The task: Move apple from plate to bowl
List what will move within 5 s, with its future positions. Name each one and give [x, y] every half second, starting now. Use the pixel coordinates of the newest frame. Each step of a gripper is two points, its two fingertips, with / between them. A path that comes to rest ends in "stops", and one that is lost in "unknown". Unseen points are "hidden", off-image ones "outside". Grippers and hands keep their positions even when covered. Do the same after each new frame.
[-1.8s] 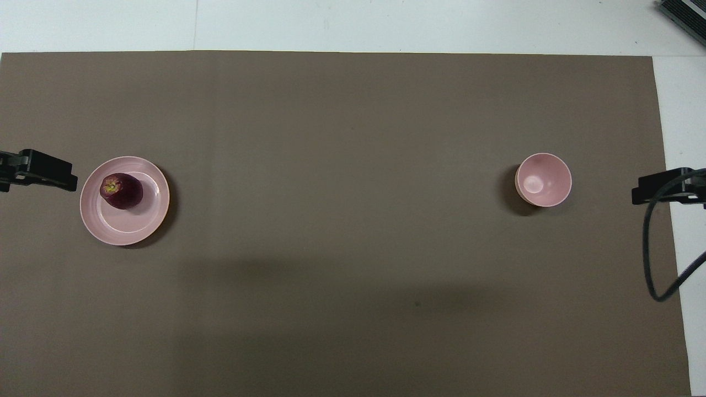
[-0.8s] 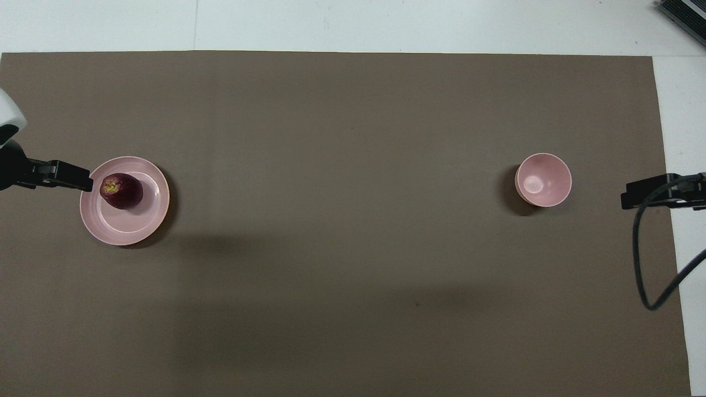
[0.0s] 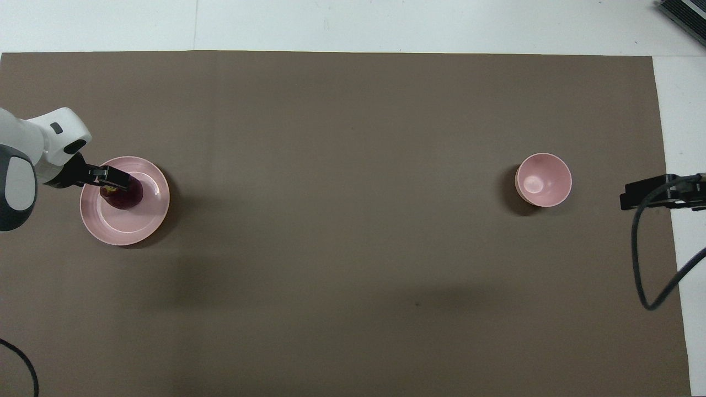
red apple: [121, 191] [121, 191] [121, 190] [117, 185] [98, 171] [70, 179] [76, 209] [125, 239] [204, 244] [277, 231] [363, 202]
robot's left gripper: [125, 185]/[82, 181] [136, 192]/[96, 189] [142, 195]/[105, 193] [137, 189]/[107, 187] [118, 172]/[85, 172] [89, 172]/[50, 177] [77, 220]/[34, 226] [143, 238]/[105, 247] [235, 240]/[200, 264] [289, 219]/[265, 256] [383, 178]/[373, 225]
robot's right gripper: [693, 203]/[626, 201] [692, 203]/[626, 202] [692, 203]/[626, 202] [692, 203]/[626, 202] [691, 204]/[625, 202] [673, 193]/[611, 191] [634, 180]/[579, 177] [551, 145]/[510, 146] [481, 131]/[455, 122] [447, 141]/[440, 123] [423, 159]/[427, 138]

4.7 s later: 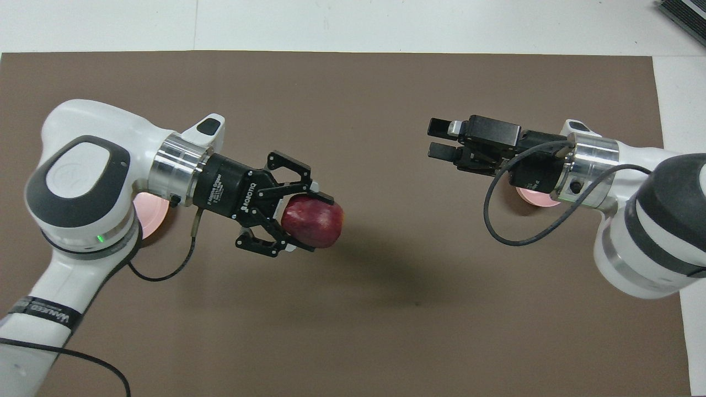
red apple: [312, 221] [380, 197] [410, 189] [432, 184] [439, 188] [462, 196] [508, 200] [556, 187] [569, 169] [544, 172] [543, 175]
robot's left gripper: [331, 204]/[312, 245] [412, 162]/[410, 212] [434, 156]/[438, 206] [442, 155]/[448, 205] [445, 159]/[452, 208] [452, 166]/[459, 218] [435, 145]/[445, 208] [403, 149]/[404, 208] [345, 164]/[330, 213] [287, 184]/[254, 213] [208, 191]/[163, 200]
robot's right gripper: [430, 147]/[430, 126] [428, 167]/[434, 147] [433, 172]/[440, 152] [431, 172]/[435, 159] [437, 175]/[438, 163] [456, 183]/[453, 174] [513, 191]/[499, 186] [574, 171]/[549, 174] [583, 149]/[554, 156] [560, 153]/[533, 159] [558, 157]/[532, 163]

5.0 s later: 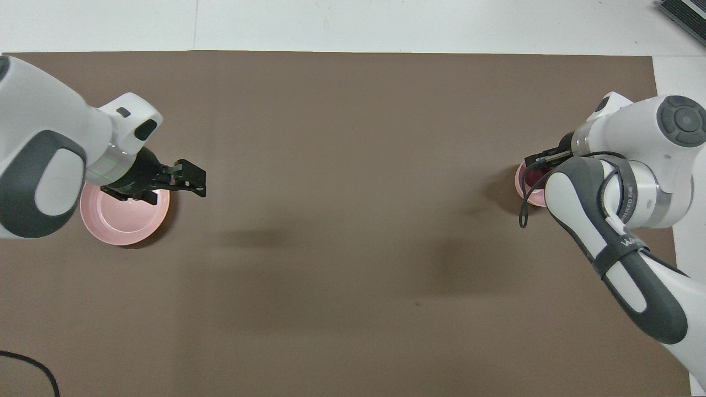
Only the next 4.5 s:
robot's left gripper: [202, 191]/[157, 199] [122, 184]/[70, 177] [86, 180]/[27, 172] [71, 187]/[10, 179] [71, 186]/[12, 179] [64, 186]/[2, 180] [47, 189]/outside [42, 190]/outside stops
robot's right gripper: [558, 157]/[532, 163] [560, 160]/[530, 166] [570, 149]/[530, 156] [618, 153]/[566, 154] outside/[641, 178] outside/[671, 219] outside/[650, 201] outside/[646, 195] outside/[642, 197] outside/[646, 197]

